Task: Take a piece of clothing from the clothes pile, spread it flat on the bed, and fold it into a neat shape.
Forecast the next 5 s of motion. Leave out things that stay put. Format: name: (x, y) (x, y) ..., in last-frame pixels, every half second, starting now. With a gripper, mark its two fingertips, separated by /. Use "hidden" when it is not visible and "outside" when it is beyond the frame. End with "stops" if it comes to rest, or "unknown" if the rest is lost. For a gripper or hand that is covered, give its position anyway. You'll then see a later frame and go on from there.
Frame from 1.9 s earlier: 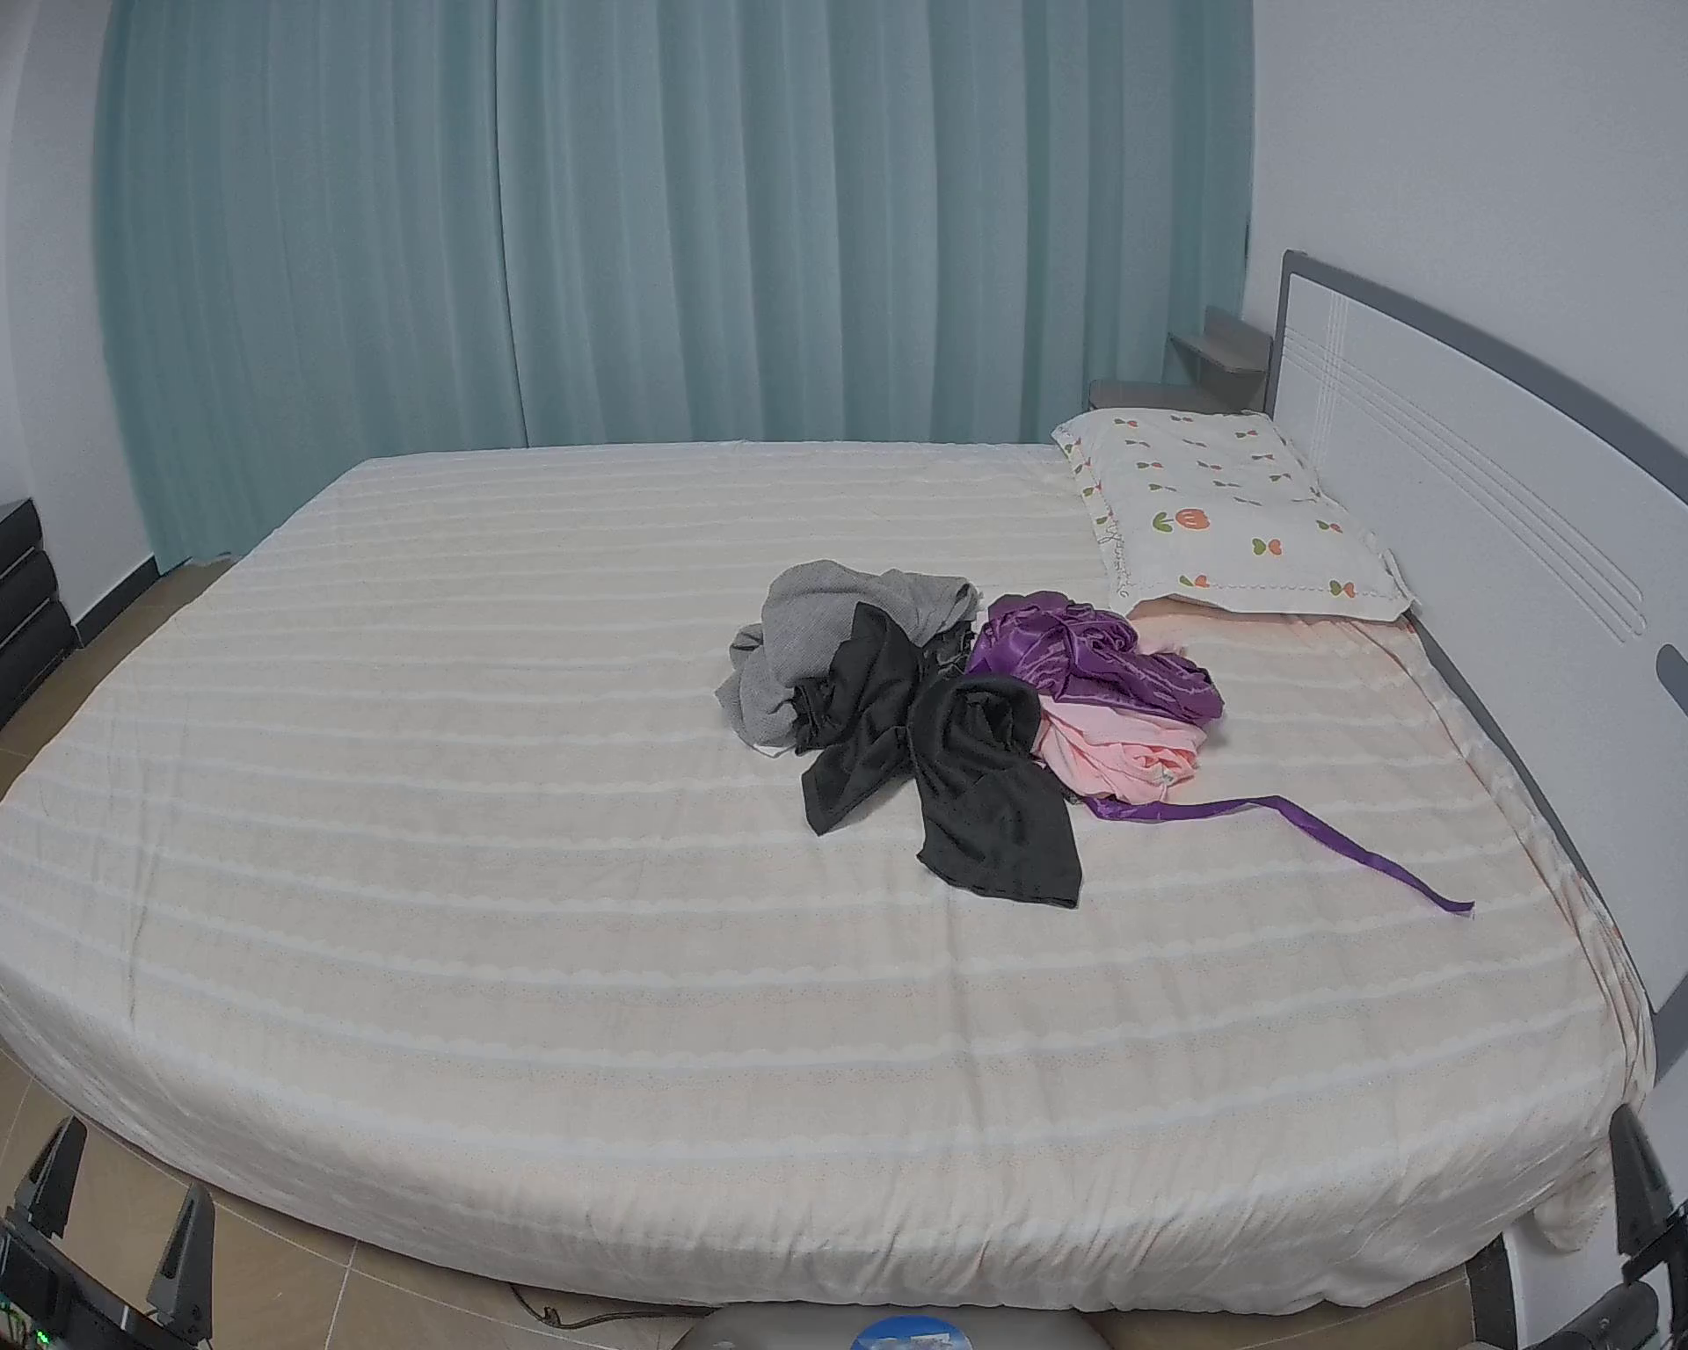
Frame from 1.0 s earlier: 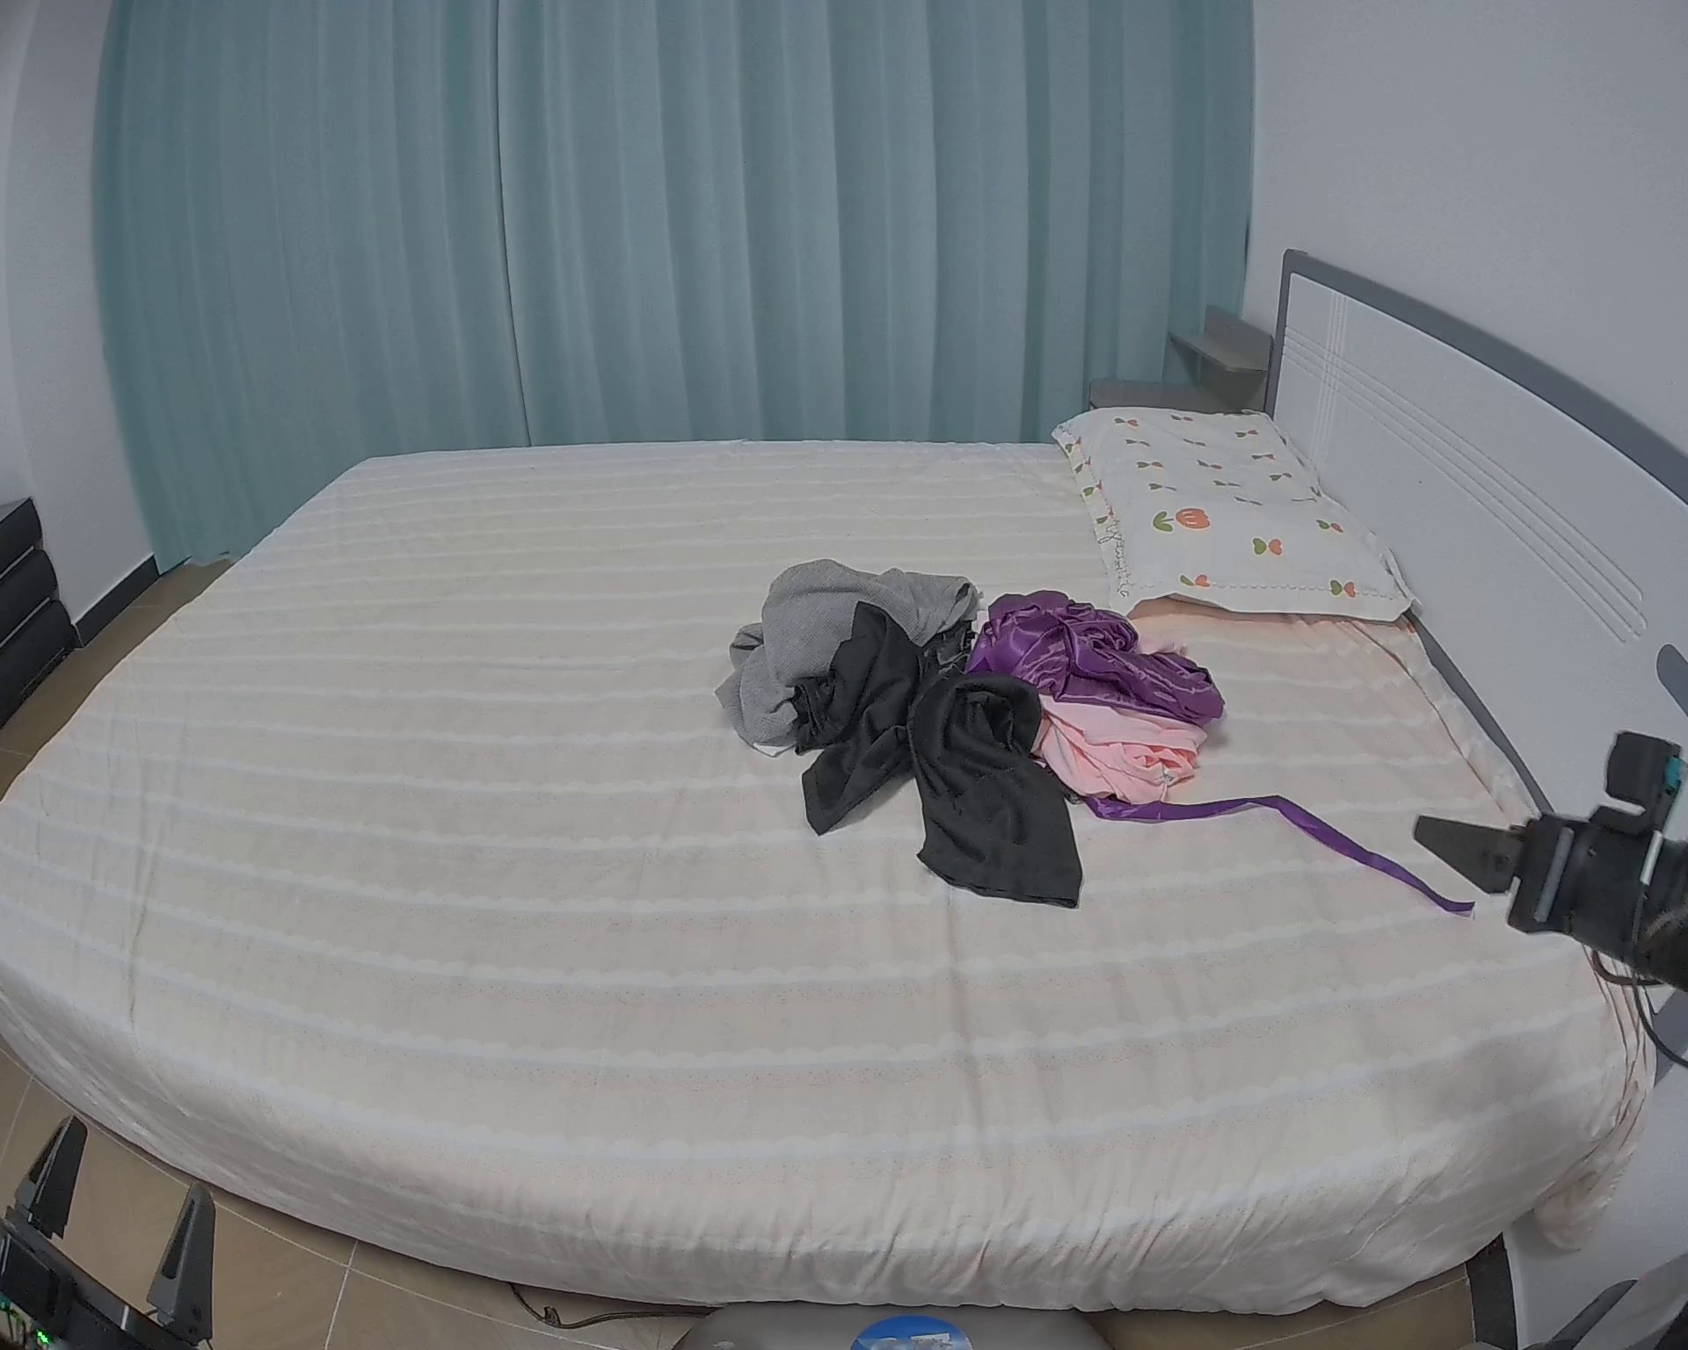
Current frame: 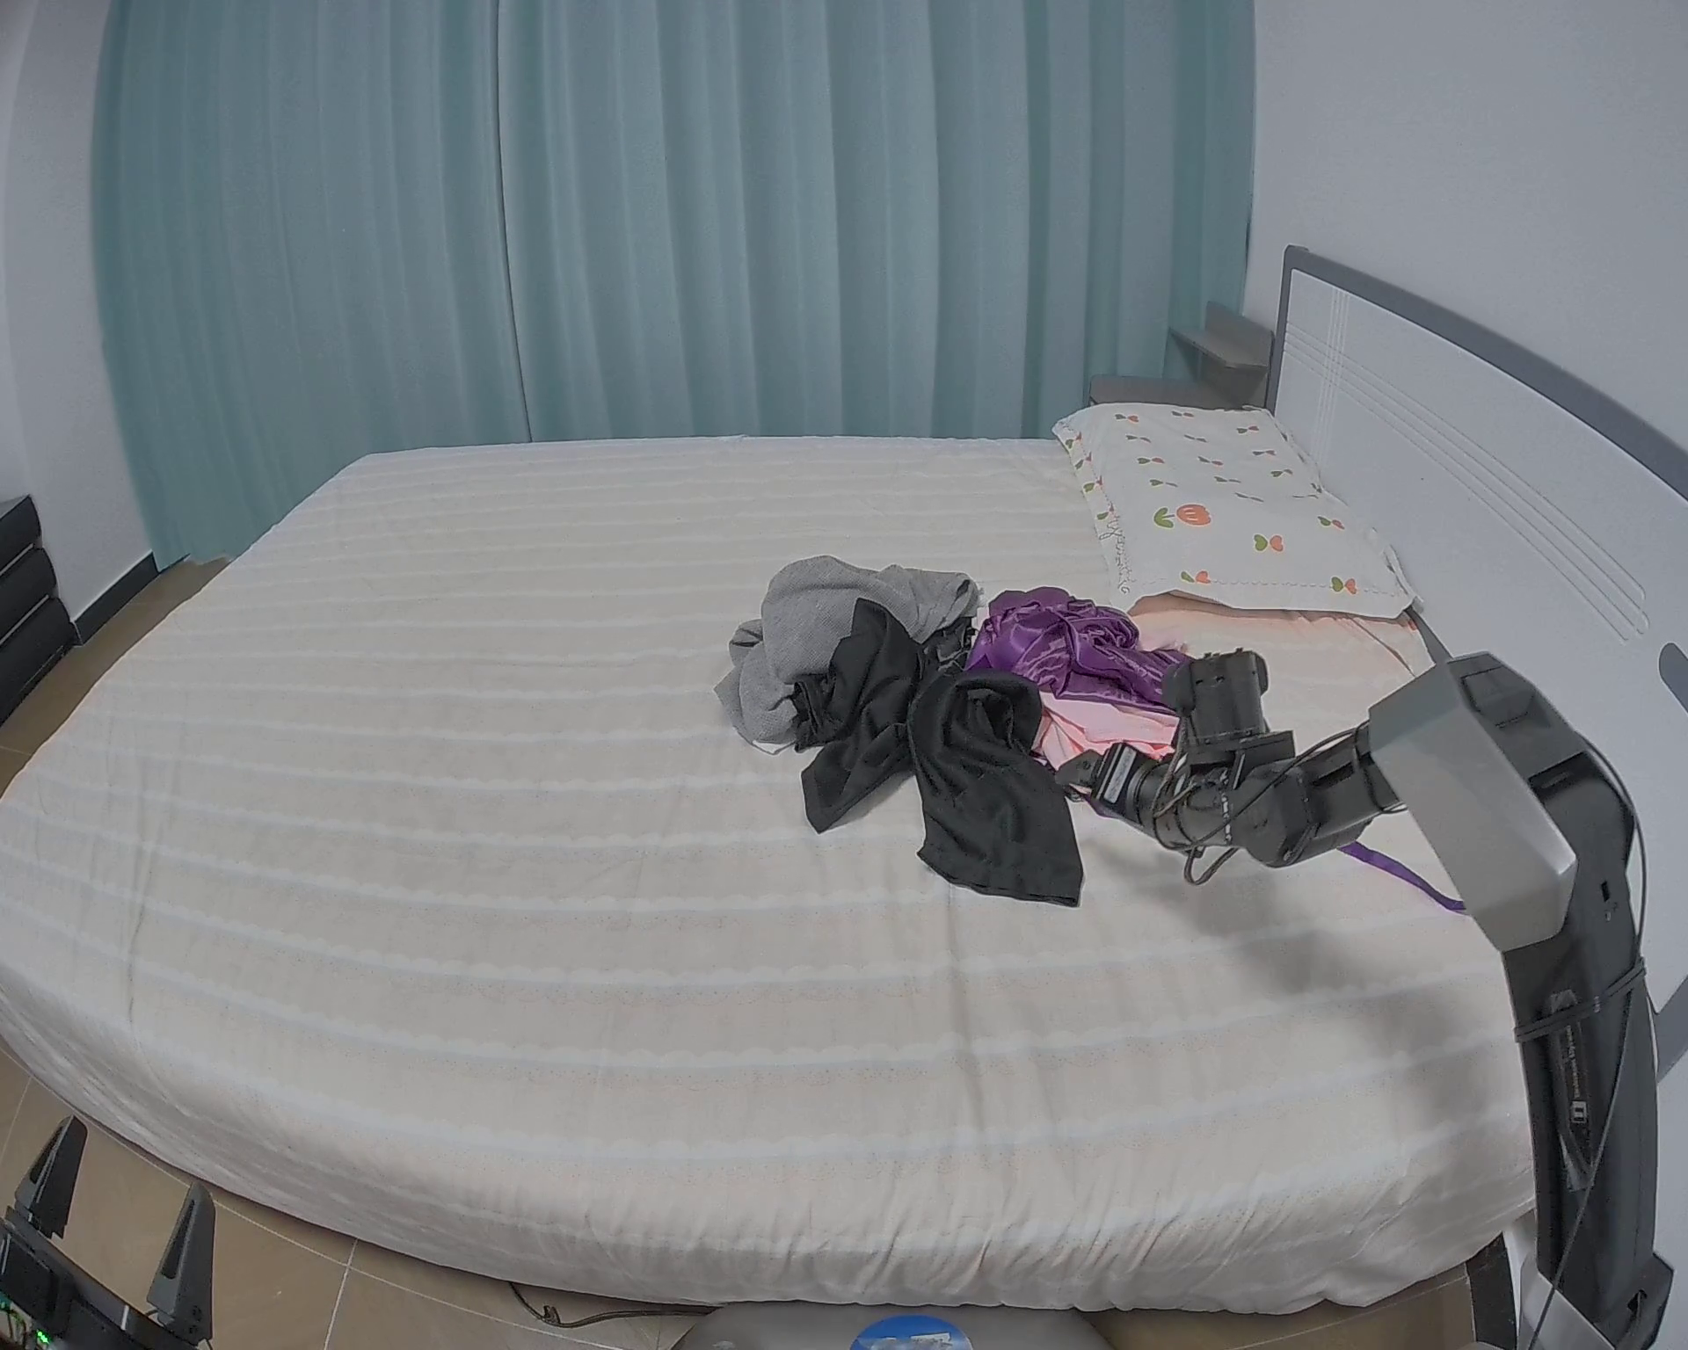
black T-shirt: (944, 751) (944, 751) (946, 747) (947, 744) (952, 759) (1026, 746) (1031, 745) (1036, 744) (1051, 737) stops
robot's left gripper: (84, 1124)/(202, 1190) (84, 1124)/(202, 1190) (84, 1124)/(202, 1190) (84, 1124)/(202, 1190) (84, 1124)/(203, 1191) (20, 1044)/(116, 1104) (209, 981)/(326, 1050) (469, 955)/(602, 994) (719, 945)/(851, 963) (816, 926)/(936, 934) (821, 930)/(828, 930)
robot's right gripper: (1066, 777)/(1150, 823) (1019, 829)/(1103, 872) (1028, 861)/(1033, 863) (1040, 861)/(1045, 865) (1083, 714)/(1087, 719) (1156, 521)/(1159, 529) (1174, 474)/(1176, 483) (1181, 457)/(1183, 466) (1198, 429)/(1199, 438) (1201, 420)/(1202, 430) (1224, 448)/(1225, 456)

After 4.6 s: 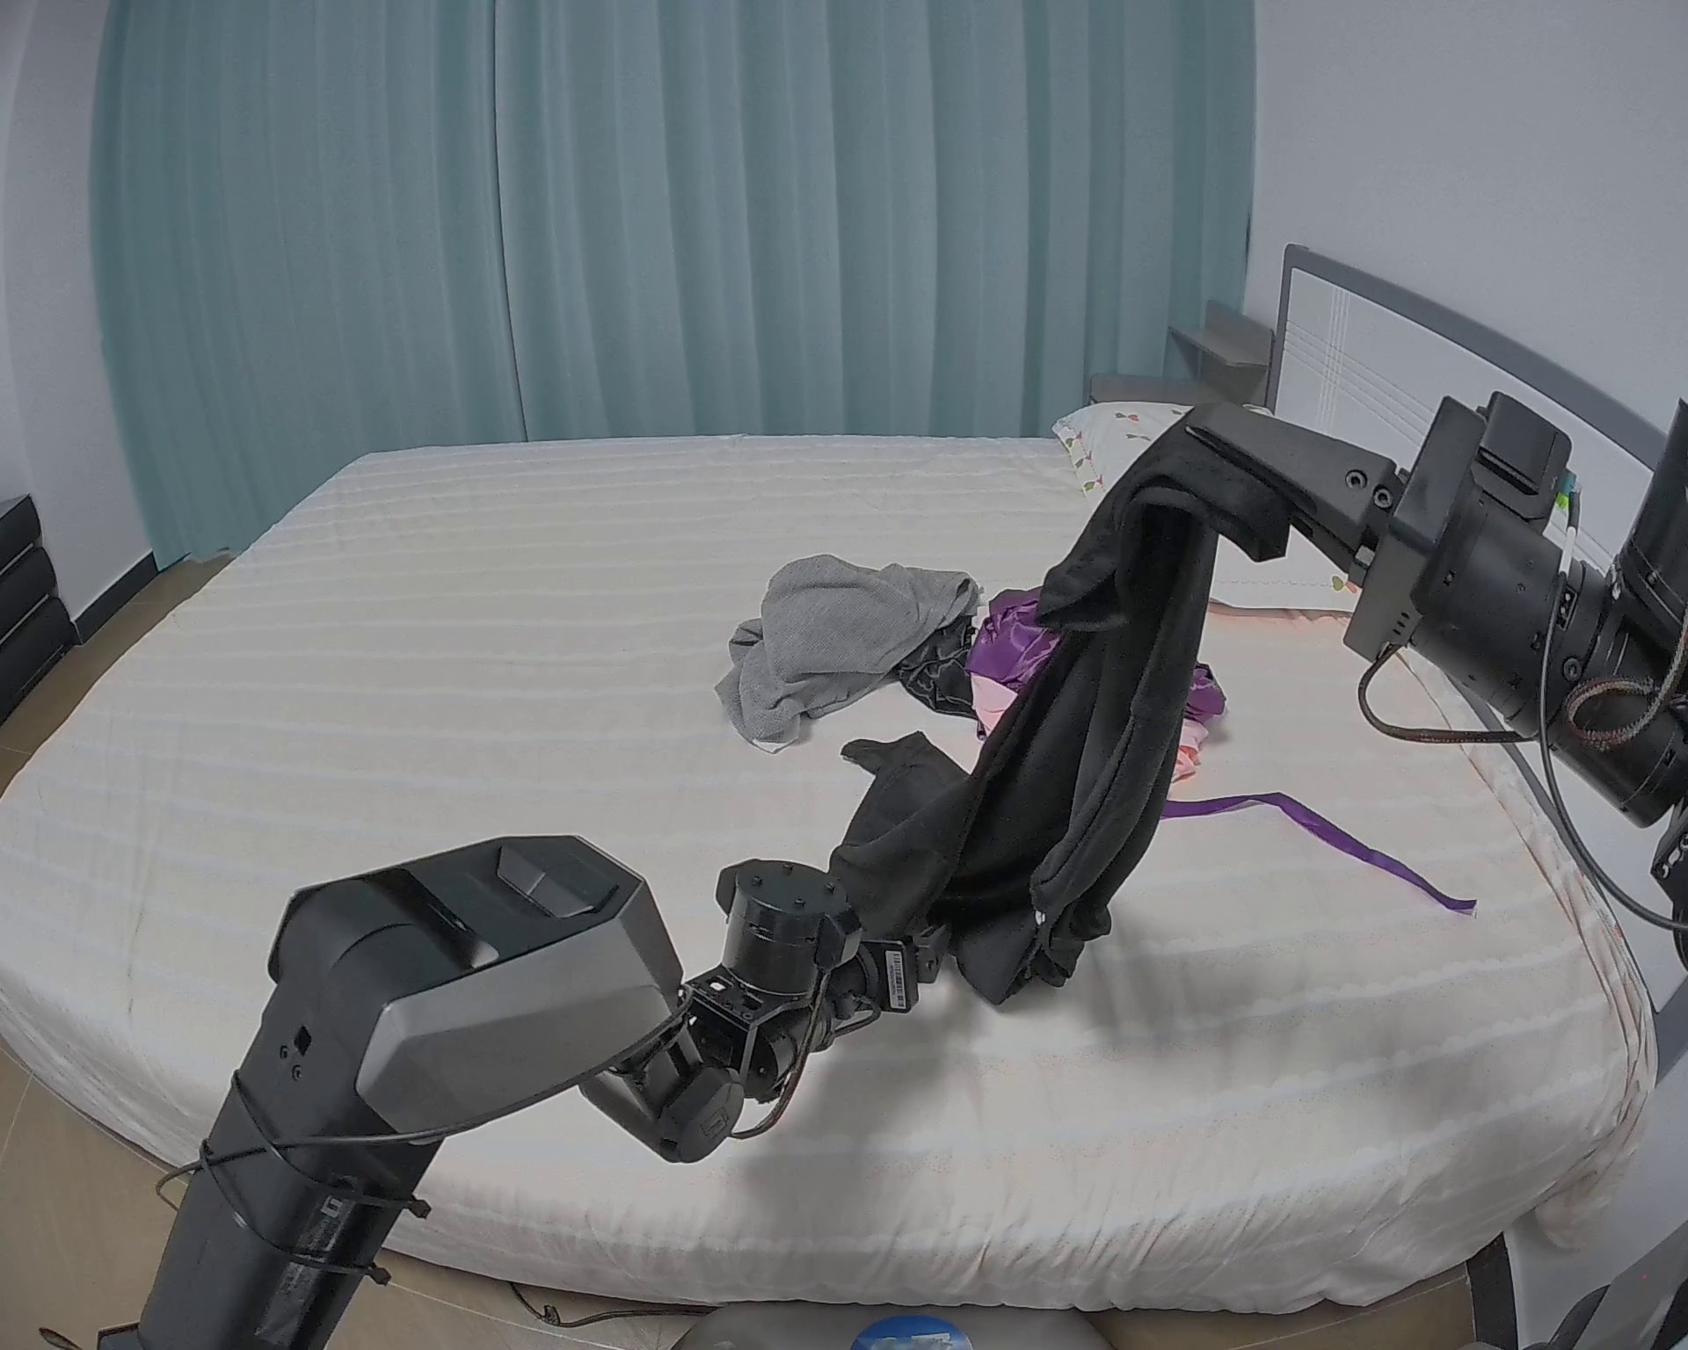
black T-shirt: (1060, 738) (1060, 725) (1060, 712) (1062, 789) (1050, 843) (1040, 846) (1023, 831) (1023, 812) stops
robot's left gripper: (826, 920)/(936, 926) (805, 914)/(812, 914) (685, 709)/(693, 707) (604, 695)/(612, 692) (624, 826)/(633, 823) (633, 842)/(641, 838) (608, 873)/(616, 869) (561, 836)/(569, 831) (555, 780)/(562, 775) (552, 753)/(559, 748) (546, 758)/(552, 752)
robot's right gripper: (1201, 421)/(1202, 430) (1229, 465)/(1231, 473) (1278, 363)/(1281, 371) (1291, 527)/(1296, 532) (1281, 620)/(1286, 625) (1279, 659)/(1284, 664) (1272, 660)/(1277, 665) (1249, 652)/(1255, 658) (1248, 590)/(1253, 595) (1236, 581)/(1241, 587) (1226, 572)/(1231, 578)

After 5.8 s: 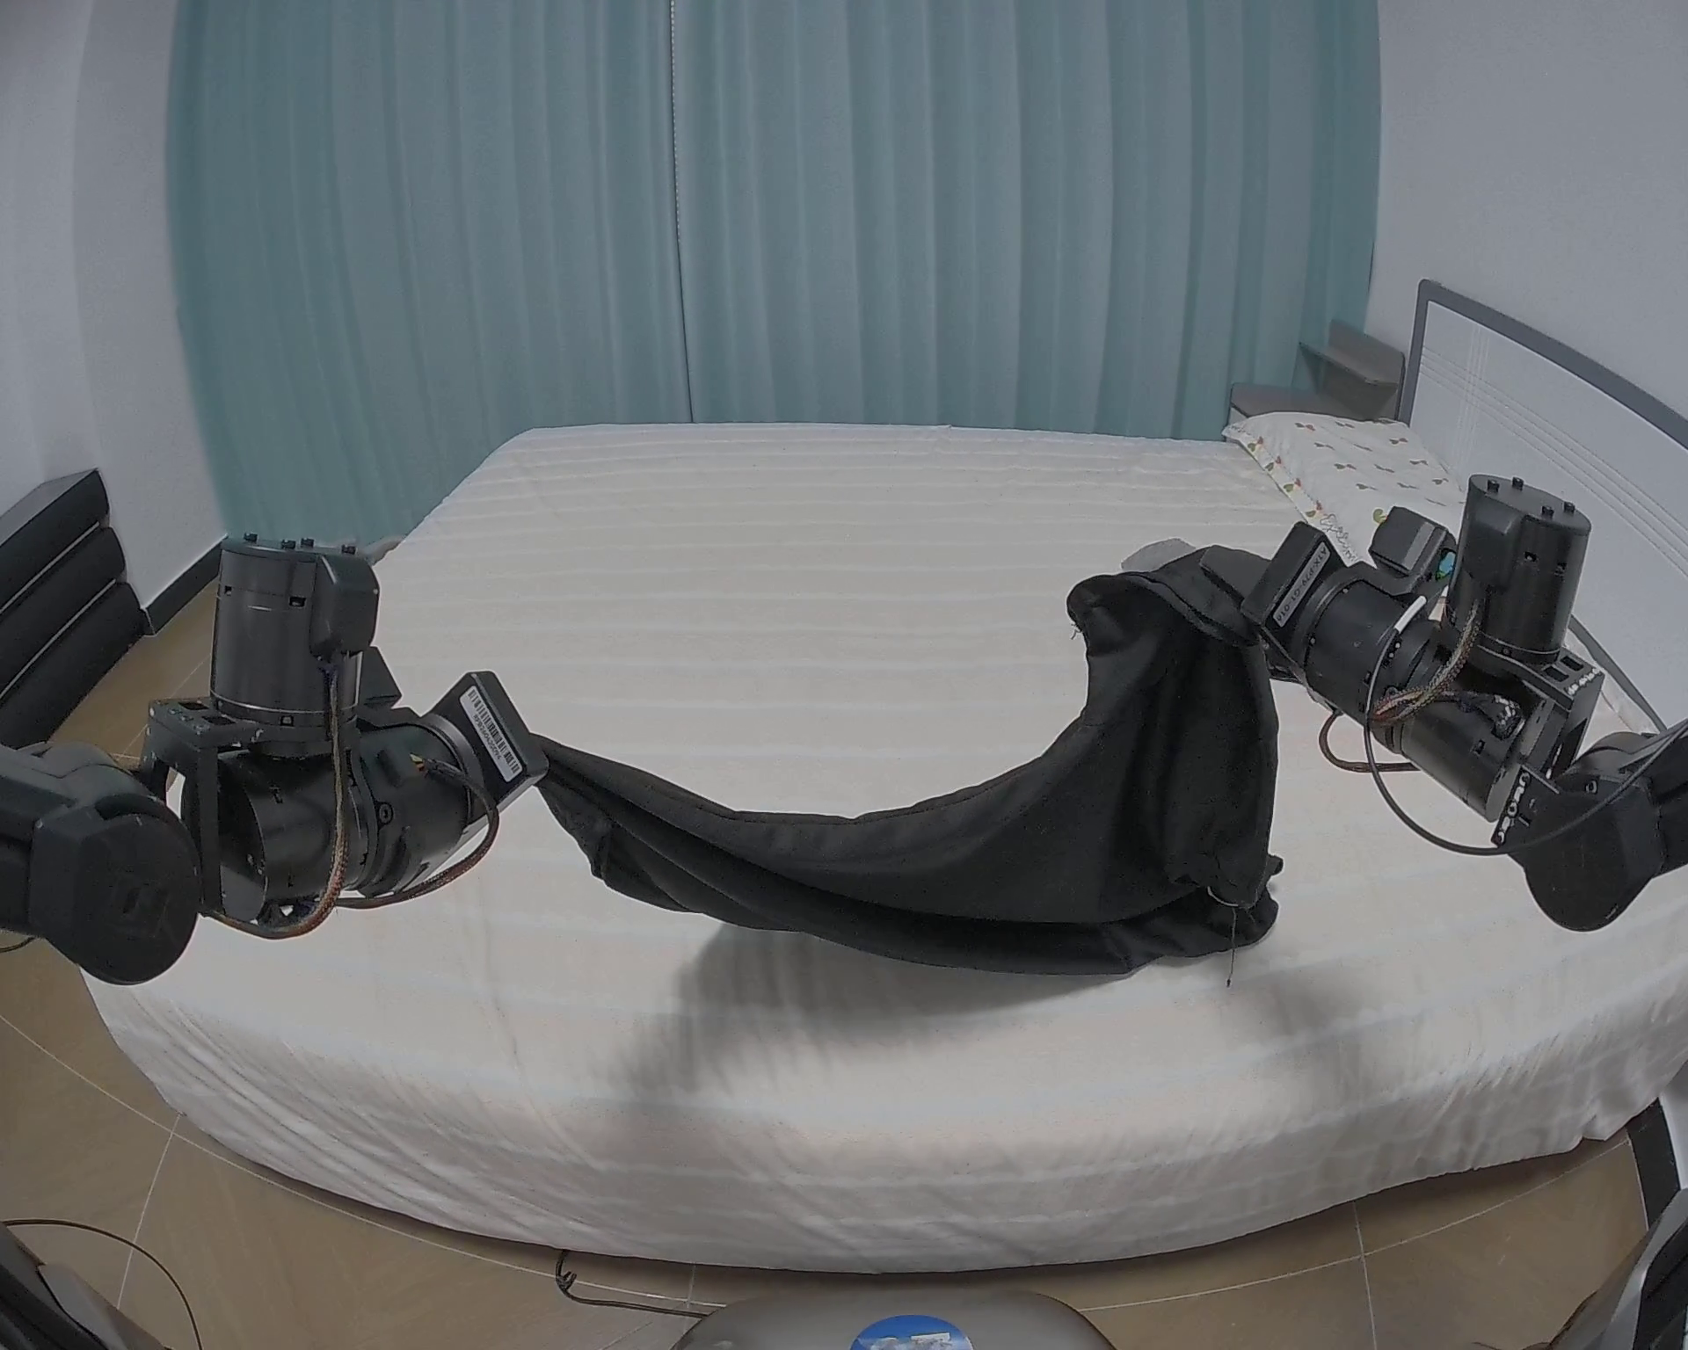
black T-shirt: (1013, 817) (1008, 836) (1004, 851) (977, 817) (936, 789) (925, 836) (929, 912) (923, 976) (923, 1023) stops
robot's left gripper: (532, 767)/(539, 761) (530, 798)/(537, 793) (522, 845)/(529, 840) (457, 814)/(464, 808) (464, 625)/(471, 618) (581, 583)/(588, 576) (644, 641)/(649, 635) (682, 696)/(690, 690) (645, 786)/(728, 717) (602, 852)/(683, 779) (574, 963)/(658, 878)
robot's right gripper: (1211, 563)/(1216, 570) (1214, 596)/(1219, 601) (1246, 652)/(1251, 658) (1376, 597)/(1379, 604) (1435, 385)/(1438, 393) (1303, 406)/(1308, 413) (1223, 511)/(1228, 516) (1184, 615)/(1195, 624) (1149, 679)/(1220, 738) (1183, 721)/(1248, 788) (1209, 819)/(1272, 890)

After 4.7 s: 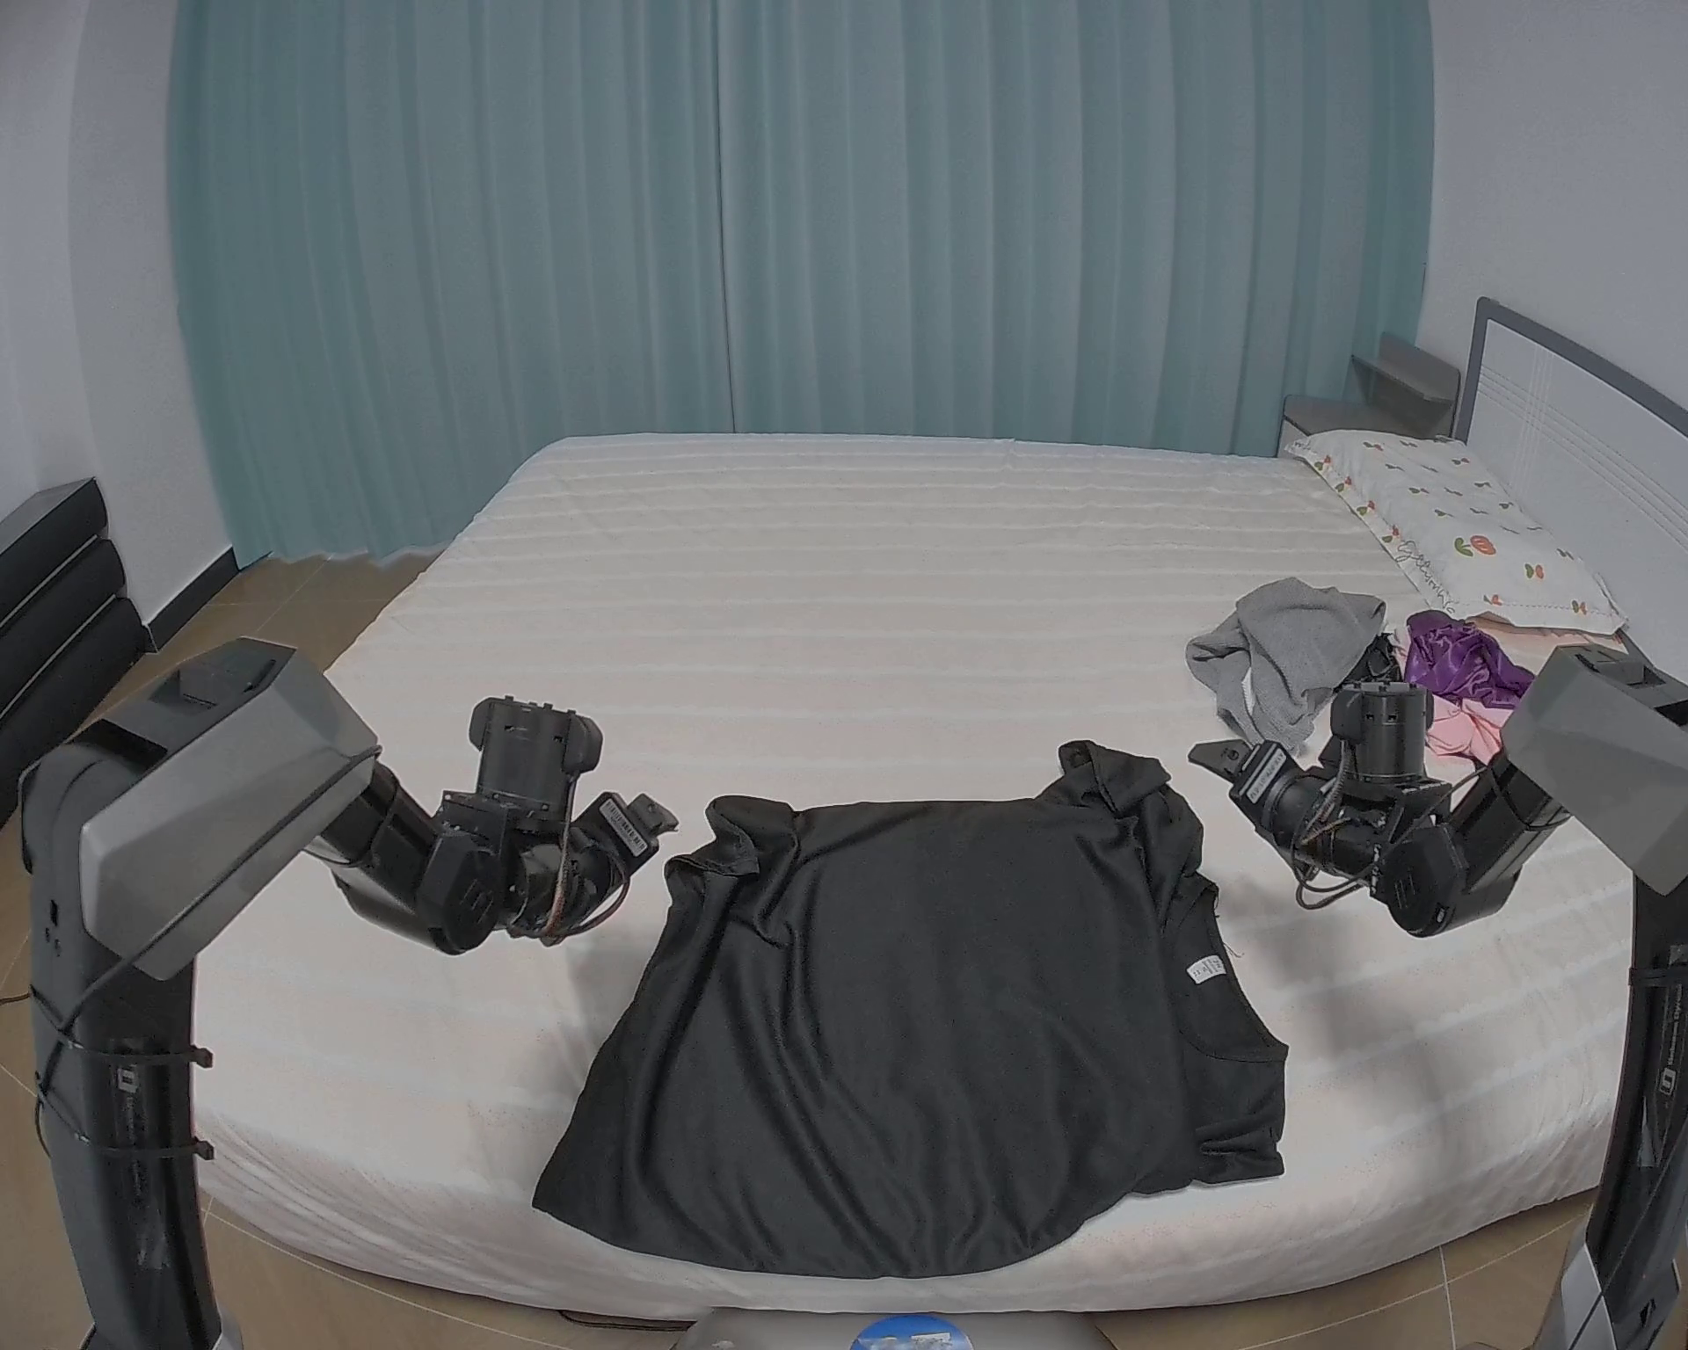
black T-shirt: (923, 1023) (923, 1023) (920, 973) (898, 993) (875, 1012) (857, 1029) (857, 1034) (855, 1030) (845, 1014) (834, 997) (824, 987)
robot's left gripper: (585, 904)/(668, 827) (576, 982)/(658, 895) (577, 1003)/(658, 913) (592, 1002)/(672, 910) (590, 988)/(667, 894) (589, 907)/(664, 818) (607, 865)/(688, 798) (647, 843)/(679, 818) (599, 750)/(603, 746) (585, 729)/(589, 725) (532, 721)/(536, 718)
robot's right gripper: (1195, 759)/(1258, 829) (1216, 841)/(1278, 911) (1223, 857)/(1286, 927) (1210, 857)/(1276, 926) (1196, 859)/(1265, 926) (1182, 854)/(1253, 919) (1174, 853)/(1246, 917) (1166, 850)/(1238, 915) (1149, 816)/(1222, 879) (1107, 769)/(1181, 832) (1084, 788)/(1155, 846)

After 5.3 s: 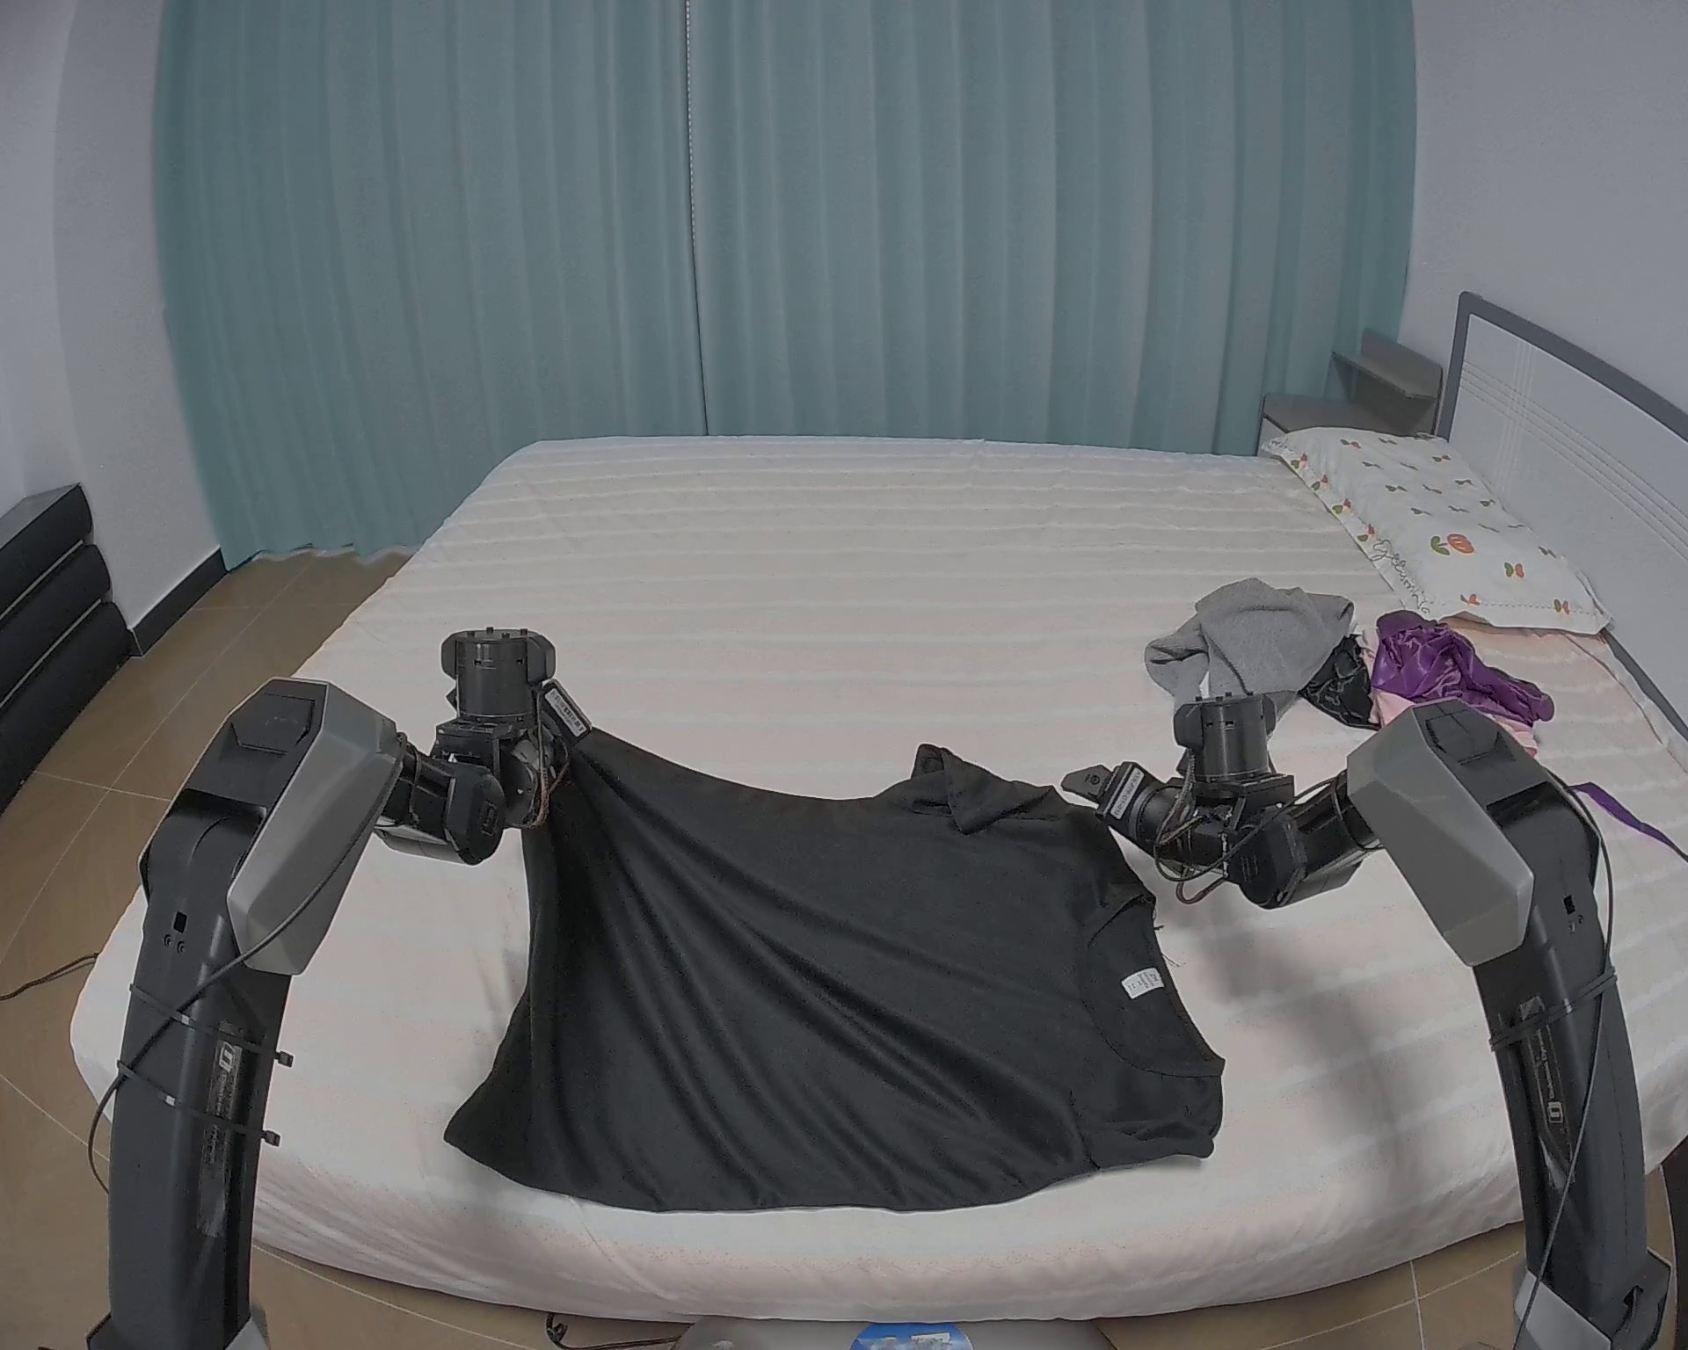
black T-shirt: (818, 981) (832, 970) (846, 959) (854, 960) (854, 968) (854, 968) (853, 962) (852, 915) (852, 900) stops
robot's left gripper: (536, 728)/(540, 724) (539, 750)/(543, 746) (547, 721)/(551, 718) (555, 771)/(600, 734) (520, 810)/(594, 748) (487, 878)/(563, 807) (455, 1020)/(538, 947) (443, 1086)/(529, 1020) (464, 1046)/(546, 979) (474, 1036)/(479, 1032) (452, 1029)/(457, 1025)
robot's right gripper: (1070, 787)/(1142, 839) (1092, 809)/(1097, 812) (1167, 702)/(1171, 705) (1152, 760)/(1156, 763) (1136, 733)/(1203, 790) (1185, 802)/(1253, 869) (1224, 901)/(1294, 967) (1237, 929)/(1307, 997) (1232, 923)/(1301, 991) (1210, 938)/(1278, 1002) (1160, 963)/(1235, 1018)

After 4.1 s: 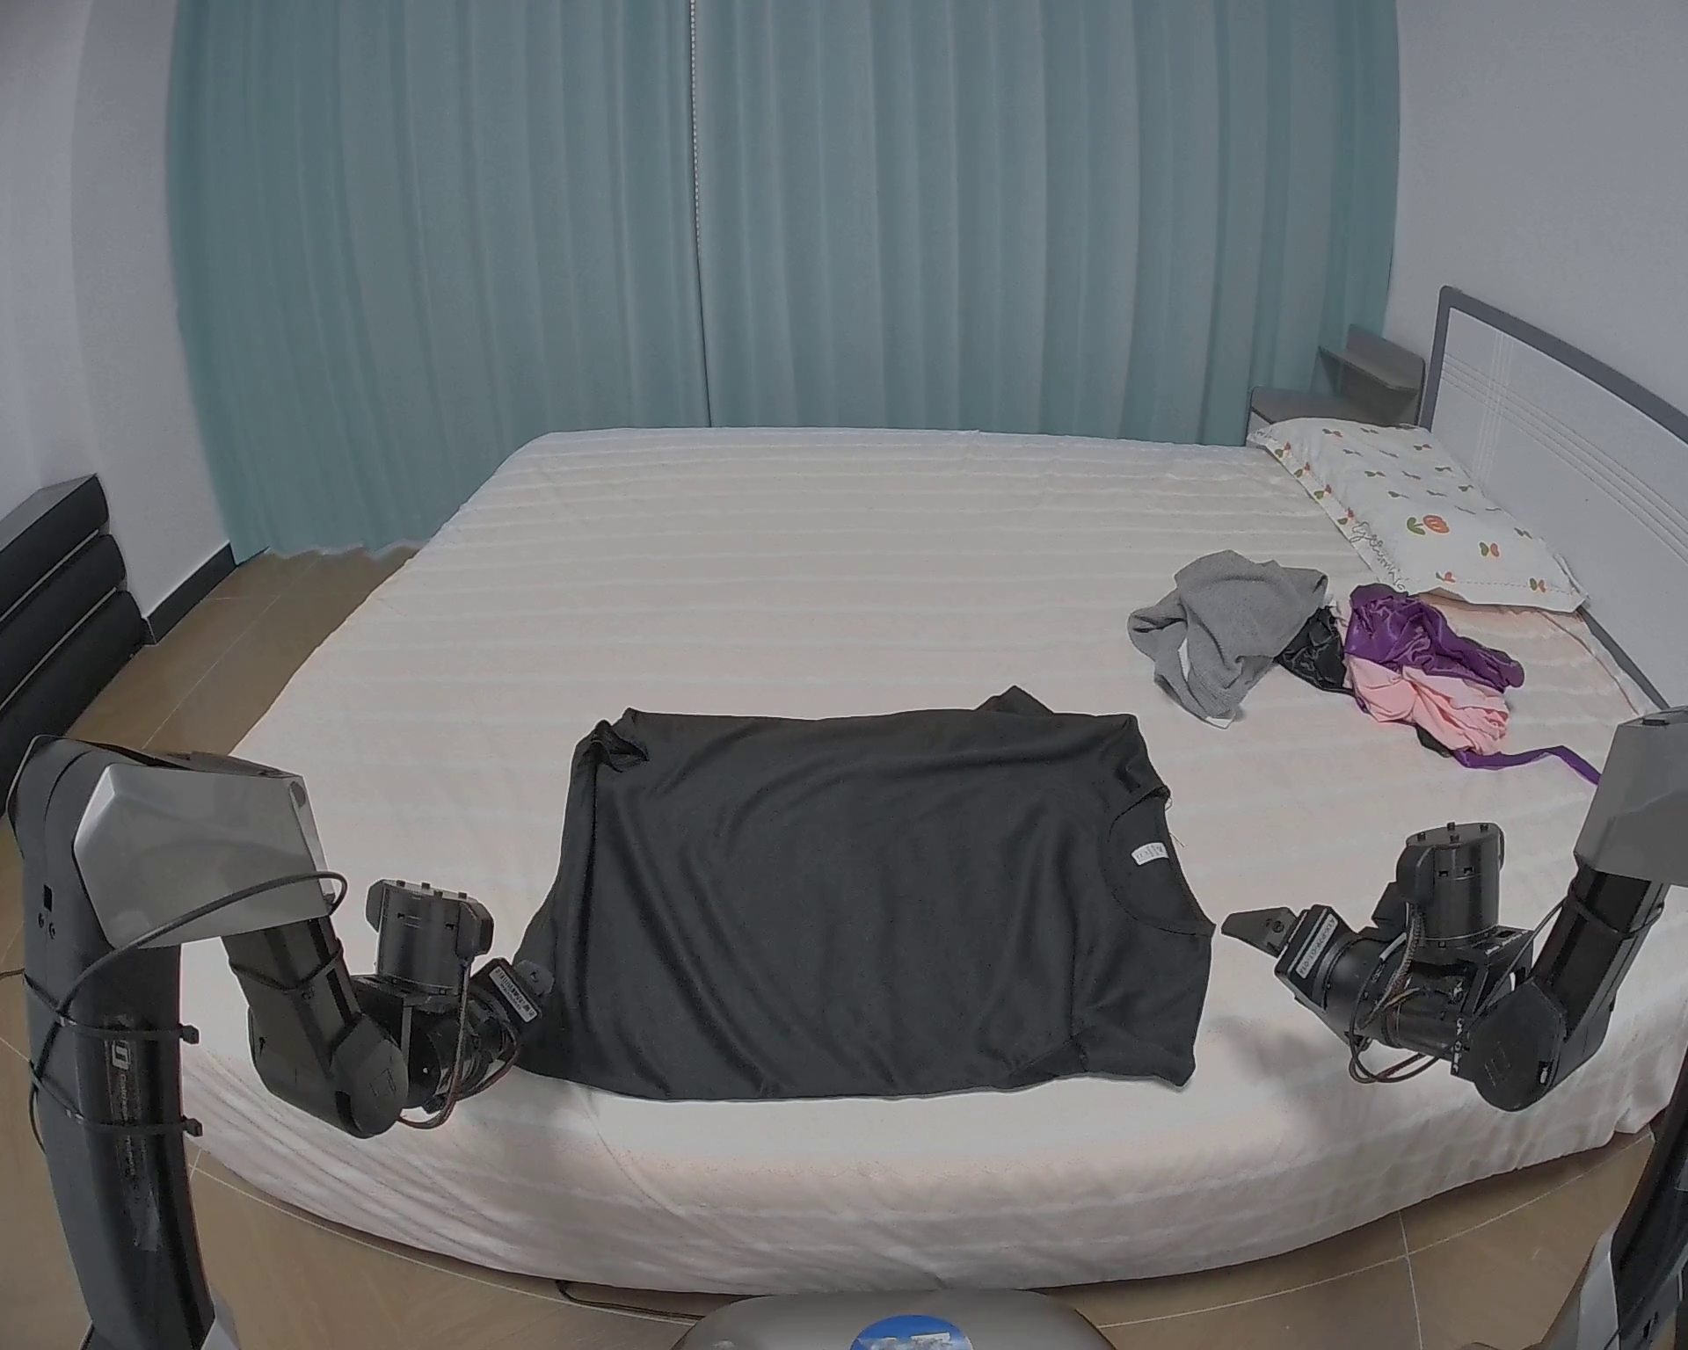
black T-shirt: (852, 899) (848, 897) (845, 896) (841, 894) (841, 877) (840, 867) (837, 865) (835, 863) (834, 862) (840, 867) (850, 889)
robot's left gripper: (466, 1043)/(543, 980) (467, 1043)/(472, 1039) (448, 1030)/(453, 1025) (439, 1019)/(443, 1015) (423, 958)/(427, 953) (424, 926)/(427, 921) (428, 939)/(431, 933) (427, 947)/(430, 941) (426, 948)/(430, 943) (425, 954)/(428, 948) (409, 983)/(413, 978)
robot's right gripper: (1229, 927)/(1299, 994) (1202, 945)/(1271, 1007) (1148, 965)/(1225, 1019) (1162, 1004)/(1175, 1012) (1169, 897)/(1173, 900) (1143, 821)/(1147, 824) (1102, 782)/(1171, 841) (1097, 880)/(1172, 939) (1047, 920)/(1127, 972) (1102, 948)/(1107, 951) (1195, 994)/(1200, 997)

